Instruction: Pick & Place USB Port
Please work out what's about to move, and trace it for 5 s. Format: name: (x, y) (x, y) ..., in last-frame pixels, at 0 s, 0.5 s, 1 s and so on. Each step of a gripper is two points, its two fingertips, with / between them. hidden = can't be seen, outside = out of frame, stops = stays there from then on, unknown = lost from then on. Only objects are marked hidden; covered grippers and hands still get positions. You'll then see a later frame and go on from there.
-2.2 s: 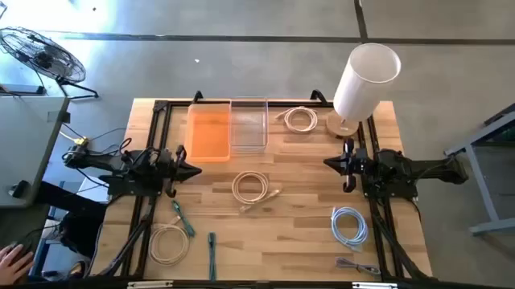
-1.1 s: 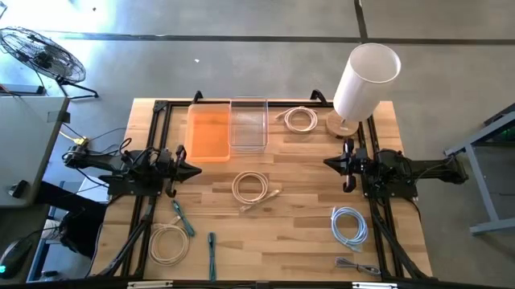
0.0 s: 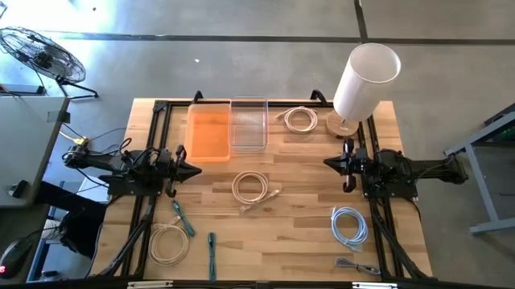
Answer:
robot's right gripper: (324, 161)/(324, 161) (324, 160)/(324, 160) (324, 160)/(324, 160) (325, 160)/(325, 160) (326, 162)/(326, 160) (318, 163)/(318, 160) (338, 164)/(341, 159) (344, 166)/(350, 158) (344, 165)/(349, 157) (342, 156)/(349, 149) (346, 159)/(352, 151)

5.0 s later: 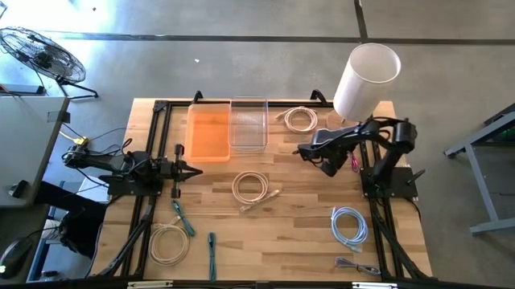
robot's right gripper: (347, 159)/(352, 151) (348, 158)/(354, 150) (351, 159)/(358, 152) (354, 164)/(360, 157) (355, 164)/(358, 161) (355, 163)/(355, 162) (338, 172)/(338, 172) (345, 160)/(345, 160) (345, 159)/(350, 154) (350, 161)/(357, 154) (350, 166)/(357, 161)

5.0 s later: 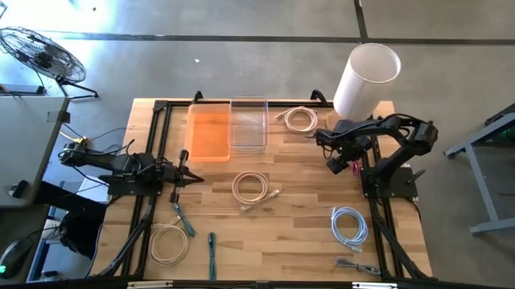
red bundled cable: (355, 162) (355, 162) (354, 162) (351, 162) (349, 165) hidden (257, 162) (254, 171) (253, 176) (253, 178) (253, 183)
robot's left gripper: (204, 182)/(204, 182) (204, 183)/(204, 183) (203, 184)/(203, 184) (203, 184)/(203, 184) (203, 184)/(203, 184) (204, 183)/(204, 183) (204, 183)/(204, 183) (201, 170)/(201, 175) (209, 168)/(208, 180) (243, 182)/(240, 195) (249, 181)/(246, 194)
robot's right gripper: (350, 166)/(357, 161) (349, 166)/(357, 162) (347, 168)/(354, 164) (349, 166)/(349, 166) (341, 175)/(342, 175) (290, 183)/(290, 182) (256, 168)/(256, 167) (254, 177)/(253, 177) (252, 179)/(252, 179) (253, 188)/(253, 188) (255, 197)/(255, 197)

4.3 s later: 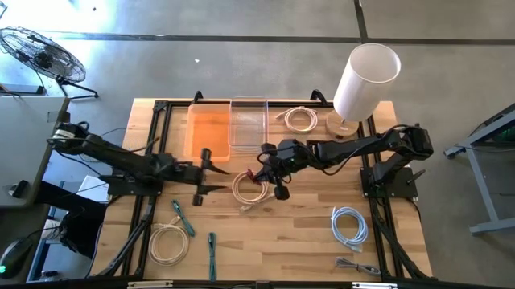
red bundled cable: (253, 177) (253, 181) (253, 185) (252, 188) (250, 187) (244, 181) (222, 160) (210, 147) stops
robot's left gripper: (232, 175)/(230, 187) (249, 182)/(246, 194) (250, 182)/(247, 194) (256, 184)/(253, 196) (258, 185)/(257, 191) (255, 181)/(255, 182) (228, 149)/(228, 149) (211, 131)/(212, 135) (215, 135)/(217, 142) (214, 145)/(214, 153) (209, 157)/(209, 166)
robot's right gripper: (252, 182)/(252, 182) (255, 197)/(255, 196) (254, 196)/(254, 195) (254, 194)/(254, 193) (255, 192)/(255, 192) (256, 189)/(255, 182) (265, 182)/(264, 170) (268, 184)/(267, 172) (271, 201)/(267, 190) (262, 197)/(259, 187) (260, 202)/(257, 192)

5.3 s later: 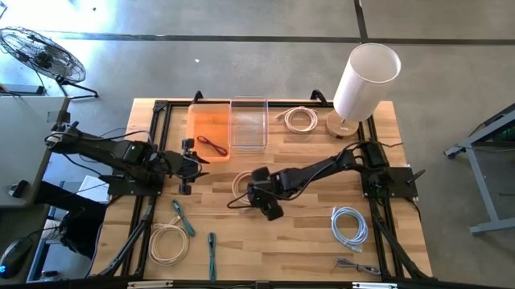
beige coiled cable: (252, 189) (254, 187) (257, 184) (255, 165) (252, 147) (250, 128) stops
robot's right gripper: (260, 204)/(256, 193) (259, 202)/(257, 192) (257, 196)/(257, 193) (240, 182)/(240, 179) (237, 132)/(238, 129) (237, 131)/(242, 121) (256, 147)/(259, 133) (281, 155)/(285, 142) (288, 137)/(294, 124) (300, 140)/(306, 129) (298, 132)/(304, 122)

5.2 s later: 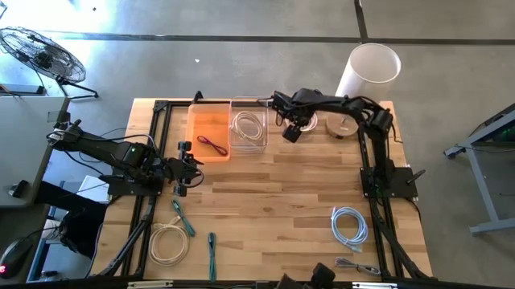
cream coiled cable: (299, 119) (300, 119) (297, 128) (288, 149) (280, 171) (265, 197) (258, 209) (254, 211) (252, 210) (246, 176) (245, 146)
robot's left gripper: (204, 164)/(203, 172) (204, 162)/(203, 171) (205, 166)/(204, 175) (212, 168)/(211, 176) (223, 177)/(221, 186) (230, 177)/(228, 194) (234, 189)/(230, 203) (244, 191)/(239, 205) (251, 189)/(247, 200) (241, 171)/(241, 173) (233, 133)/(234, 135)
robot's right gripper: (298, 131)/(304, 121) (296, 135)/(303, 126) (302, 138)/(303, 137) (292, 148)/(293, 147) (278, 191)/(278, 190) (269, 221)/(269, 220) (266, 236)/(265, 235) (262, 233)/(262, 232) (260, 231)/(260, 230) (262, 216)/(260, 206) (272, 178)/(276, 168)

